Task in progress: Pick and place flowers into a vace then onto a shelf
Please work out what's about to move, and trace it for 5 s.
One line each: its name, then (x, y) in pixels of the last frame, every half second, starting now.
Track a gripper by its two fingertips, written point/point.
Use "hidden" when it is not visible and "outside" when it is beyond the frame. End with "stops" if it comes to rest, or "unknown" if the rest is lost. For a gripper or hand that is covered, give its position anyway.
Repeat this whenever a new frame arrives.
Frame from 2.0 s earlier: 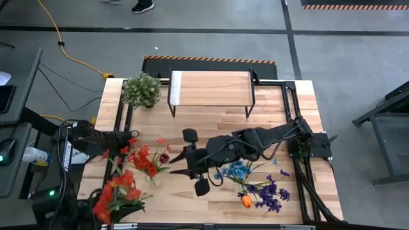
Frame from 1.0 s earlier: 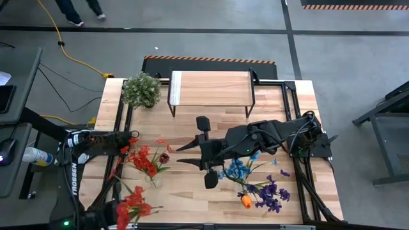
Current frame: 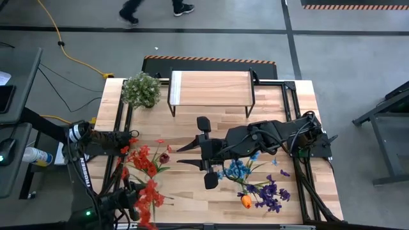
bunch of red flowers: (150, 202) (148, 201) (146, 193) (146, 186) (145, 181) (144, 179) stops
robot's left gripper: (152, 184)/(152, 186) (152, 183)/(153, 185) (153, 178)/(154, 180) (152, 176)/(153, 178) (150, 175)/(152, 179) (150, 175)/(152, 179) (148, 175)/(150, 179) (147, 178)/(149, 183) (144, 179)/(146, 183) (144, 180)/(146, 184) (145, 188)/(147, 193)
robot's right gripper: (178, 161)/(177, 152) (176, 159)/(176, 151) (176, 161)/(176, 153) (176, 161)/(176, 153) (177, 165)/(176, 156) (177, 165)/(176, 157) (177, 165)/(176, 157) (177, 166)/(176, 157) (179, 171)/(177, 163) stops

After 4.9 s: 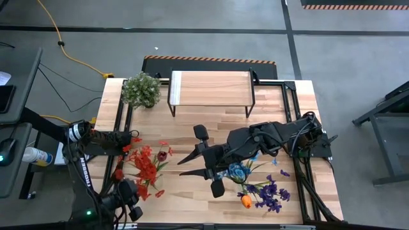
robot's left gripper: (145, 186)/(147, 190) (146, 197)/(148, 201) (147, 207)/(149, 212) (151, 210)/(151, 216) (152, 211)/(153, 216) (153, 218)/(153, 224) (152, 220)/(152, 226) stops
robot's right gripper: (180, 174)/(178, 165) (182, 173)/(180, 165) (190, 168)/(188, 160) (225, 144)/(224, 137) (261, 131)/(262, 124) (278, 140)/(280, 135) (274, 165)/(275, 160) (265, 177)/(266, 173) (265, 175)/(266, 171) (260, 175)/(261, 172) (264, 166)/(264, 163)

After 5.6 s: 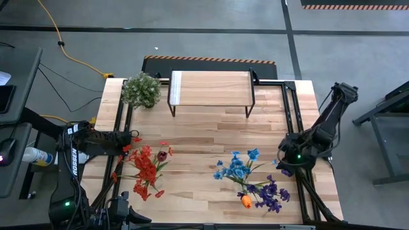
robot's right gripper: (276, 168)/(278, 165) (277, 171)/(279, 167) (271, 173)/(272, 169) (269, 180)/(269, 176) (260, 186)/(260, 181) (253, 185)/(254, 180) (251, 183)/(251, 178) (250, 184)/(251, 177) (249, 185)/(251, 173) (250, 187)/(250, 175) (246, 187)/(246, 175)

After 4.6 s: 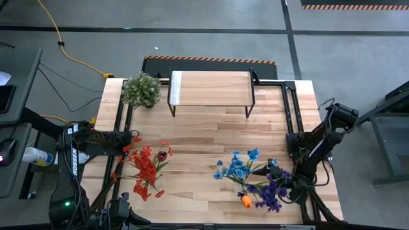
glass vase with blue, purple and orange flowers: (250, 183) (249, 181) (248, 181) (247, 180) (247, 180) (247, 180) (245, 178) (243, 175) (243, 173) (244, 167) (245, 166)
robot's left gripper: (151, 223)/(151, 229) (151, 223)/(151, 229) (151, 223)/(151, 229) (151, 223)/(151, 229) (151, 221)/(151, 228) (154, 219)/(155, 225) (159, 219)/(160, 225) stops
robot's right gripper: (249, 187)/(250, 174) (246, 188)/(246, 176) (243, 190)/(243, 178) (240, 188)/(242, 175) (240, 189)/(241, 177) (240, 189)/(240, 176) (236, 186)/(237, 174) (234, 184)/(236, 172) (234, 182)/(235, 173) stops

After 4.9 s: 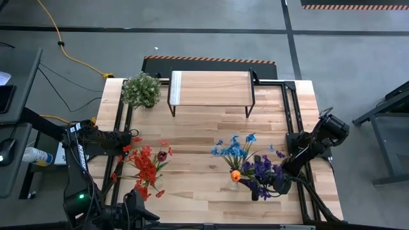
glass vase with blue, purple and orange flowers: (244, 167) (251, 164) (257, 160) (260, 135) (256, 102) (251, 74) (244, 60) (240, 56) (252, 62) (253, 63) (250, 62)
robot's left gripper: (159, 219)/(160, 225) (159, 219)/(160, 225) (158, 224)/outside (159, 229)/outside outside outside (159, 229)/outside outside (160, 228)/outside stops
robot's right gripper: (234, 180)/(235, 172) (234, 177)/(235, 170) (236, 171)/(237, 164) (241, 147)/(244, 140) (243, 116)/(247, 109) (244, 87)/(249, 81) (232, 75)/(237, 70) (231, 71)/(236, 66) (237, 75)/(242, 71) (240, 75)/(245, 71) (237, 76)/(241, 72)

